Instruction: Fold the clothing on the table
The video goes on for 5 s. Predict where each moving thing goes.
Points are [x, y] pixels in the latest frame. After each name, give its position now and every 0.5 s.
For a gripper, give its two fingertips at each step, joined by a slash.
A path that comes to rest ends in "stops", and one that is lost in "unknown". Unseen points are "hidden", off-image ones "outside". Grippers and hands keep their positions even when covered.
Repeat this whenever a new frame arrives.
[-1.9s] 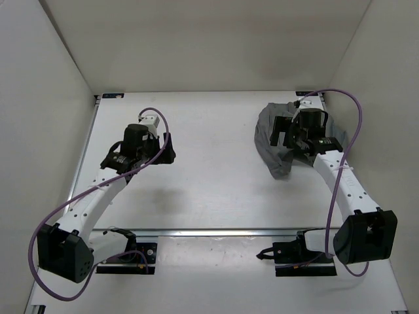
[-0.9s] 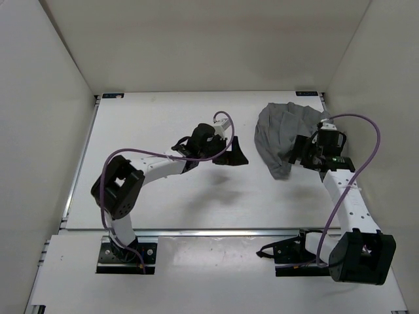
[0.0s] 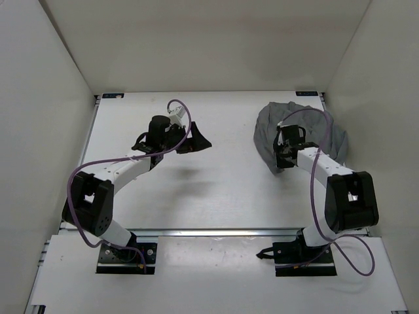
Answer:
grey pleated skirt: [297, 135] [262, 135] [186, 122] [211, 149] [213, 151] [214, 150] [216, 148] [209, 145] [228, 89] [218, 122] [221, 170]
robot's left gripper: [197, 146]/[211, 145] [175, 153]/[189, 148] [161, 148]/[175, 142] [183, 179]/[196, 173] [179, 184]/[191, 177] [187, 186]/[198, 180] [190, 181]/[190, 181] [176, 180]/[176, 180] [177, 64]/[177, 64] [180, 160]/[180, 160] [174, 164]/[174, 164]
robot's right gripper: [280, 165]/[281, 165] [211, 117]/[212, 116] [249, 116]/[250, 116] [253, 170]/[254, 170] [258, 164]/[259, 164] [254, 166]/[256, 165] [261, 165]/[262, 166] [258, 174]/[259, 174] [275, 58]/[276, 58] [268, 162]/[269, 162] [260, 168]/[262, 168]

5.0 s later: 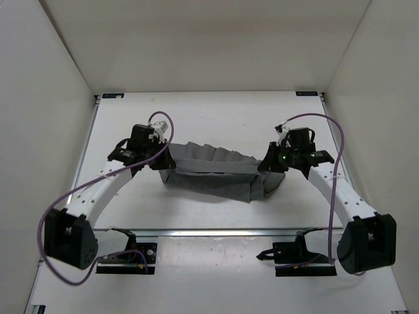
grey pleated skirt: [221, 171] [226, 123] [221, 146] [220, 145] [220, 123] [220, 101] [221, 154] [208, 179] [206, 170] stops
robot's left gripper: [174, 164]/[174, 164] [185, 99]/[185, 99] [180, 125]/[180, 125] [172, 173]/[172, 173] [170, 164]/[170, 164] [182, 74]/[182, 74] [174, 181]/[174, 181] [170, 179]/[170, 179] [155, 161]/[175, 157] [172, 163]/[172, 163] [164, 168]/[164, 168]
robot's right gripper: [260, 168]/[262, 168] [272, 98]/[273, 98] [271, 127]/[273, 127] [263, 173]/[264, 173] [257, 164]/[258, 165] [283, 75]/[284, 75] [263, 188]/[264, 188] [257, 181]/[258, 181] [251, 154]/[266, 159] [250, 163]/[268, 166] [251, 174]/[270, 178]

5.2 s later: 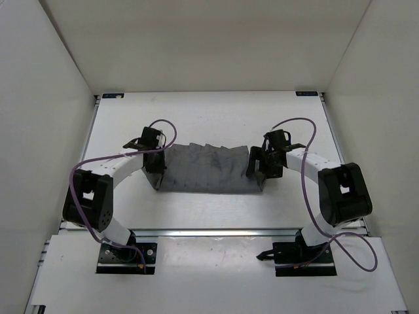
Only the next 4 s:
grey pleated skirt: [206, 169] [208, 168] [220, 161] [214, 153] [211, 159] stops
robot's left gripper: [163, 171]/[163, 171] [162, 176]/[162, 176] [191, 174]/[191, 174] [206, 172]/[206, 172] [205, 172]/[205, 172] [188, 174]/[190, 173] [194, 145]/[194, 145] [197, 180]/[197, 180] [169, 162]/[184, 158]
robot's right gripper: [248, 173]/[266, 177] [255, 173]/[257, 173] [263, 147]/[264, 148] [216, 140]/[217, 140] [203, 162]/[204, 161] [204, 155]/[215, 153] [228, 137]/[229, 137] [222, 153]/[222, 153] [226, 140]/[243, 141]

